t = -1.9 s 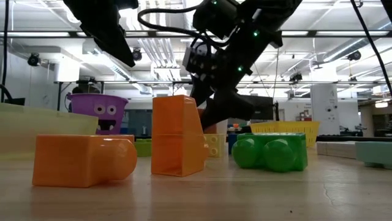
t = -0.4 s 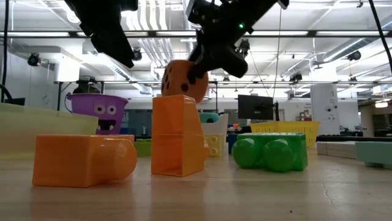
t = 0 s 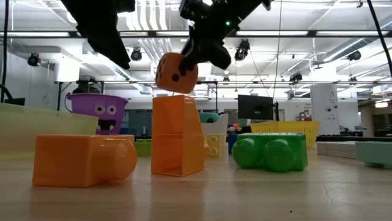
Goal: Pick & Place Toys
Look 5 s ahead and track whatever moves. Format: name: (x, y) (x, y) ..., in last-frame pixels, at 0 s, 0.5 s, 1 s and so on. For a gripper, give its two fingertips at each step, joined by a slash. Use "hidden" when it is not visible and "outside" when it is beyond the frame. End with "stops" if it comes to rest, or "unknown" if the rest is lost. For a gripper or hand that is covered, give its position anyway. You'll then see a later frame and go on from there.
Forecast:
orange plush die: (176, 73) (174, 73) (171, 96) hidden hidden hidden hidden hidden hidden hidden hidden
robot's left gripper: (128, 68)/(128, 63) (118, 74)/(117, 72) (102, 81)/(102, 80) (101, 77)/(101, 76) (102, 77)/(102, 75) (102, 77)/(102, 75) (102, 77)/(102, 75) (102, 77)/(102, 75) (102, 77)/(102, 75) (118, 65)/(119, 62) (124, 61)/(125, 57)
robot's right gripper: (181, 66)/(180, 61) (176, 66)/(176, 62) (171, 89)/(171, 86) (174, 105)/(174, 102) (172, 118)/(172, 116) (172, 119)/(172, 117) (172, 121)/(171, 116) (175, 123)/(173, 107) (174, 96)/(175, 82) (217, 65)/(219, 70) (277, 70)/(291, 84)

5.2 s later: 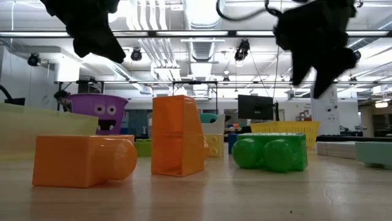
wooden block: (345, 150) (345, 150) (345, 150) (356, 142) (371, 133) (368, 133) (366, 133) (346, 117) (322, 98) (299, 83) (287, 98)
robot's right gripper: (298, 87)/(316, 99) (335, 113)/(364, 122) (338, 136)/(368, 140) (346, 150)/(375, 148) (354, 153)/(380, 148) (372, 159)/(384, 153) (381, 157)/(382, 155) (363, 150)/(364, 149) (319, 126)/(320, 125) (282, 90)/(284, 88) (279, 111)/(281, 111)

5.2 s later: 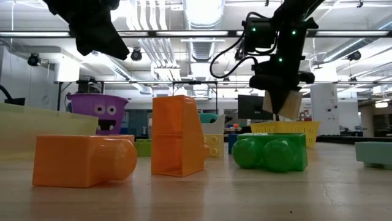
wooden block: (282, 104) (282, 114) (282, 120) (280, 121) (280, 122) (279, 122) (279, 122) (279, 122) (279, 122) hidden hidden
robot's right gripper: (276, 113)/(278, 112) (277, 125)/(279, 124) (279, 135)/(282, 134) (275, 133)/(279, 132) (274, 137)/(283, 133) (271, 130)/(281, 126) (268, 112)/(277, 111) (277, 101)/(278, 101) (286, 112)/(286, 112) (285, 112)/(285, 112) (283, 114)/(283, 114)

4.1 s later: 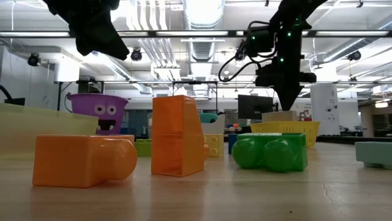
robot's left gripper: (126, 58)/(128, 54) (127, 58)/(128, 54) (127, 58)/(128, 54) (126, 58)/(128, 54) (126, 58)/(128, 54) (124, 58)/(125, 53) (125, 79)/(122, 75) (122, 97)/(113, 90) (119, 126)/(104, 124) (120, 134)/(112, 136) (122, 140)/(116, 143)
robot's right gripper: (285, 112)/(285, 112) (284, 113)/(284, 113) (283, 114)/(283, 114) (281, 114)/(281, 114) (280, 112)/(280, 112) (277, 111)/(284, 114) (272, 107)/(276, 105) (262, 94)/(268, 90) (261, 93)/(266, 89) (258, 91)/(263, 87) (257, 91)/(262, 87)

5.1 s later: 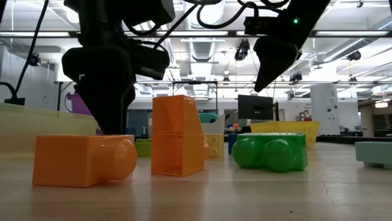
small pale green block: hidden hidden hidden (100, 128) (76, 114) (52, 100) hidden hidden hidden hidden hidden
robot's left gripper: (122, 140)/(116, 144) (118, 155)/(109, 163) (114, 156)/(111, 158) (102, 132)/(97, 132) (71, 66)/(66, 61) (45, 79)/(46, 78) (39, 124)/(45, 125) (26, 132)/(33, 135) (39, 143)/(45, 145) (36, 143)/(44, 145) (28, 138)/(40, 142)

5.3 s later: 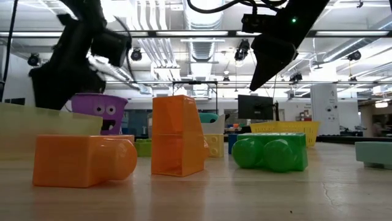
small red block: hidden hidden hidden hidden hidden hidden hidden hidden hidden (83, 134) (89, 116)
robot's left gripper: (40, 113)/(51, 116) (93, 90)/(80, 87) (87, 113)/(61, 115) (87, 128)/(59, 131) (82, 137)/(58, 140) (76, 151)/(49, 157) (73, 151)/(61, 153) (78, 149)/(51, 152) (75, 149)/(62, 151) (76, 144)/(63, 145) (99, 117)/(88, 117)

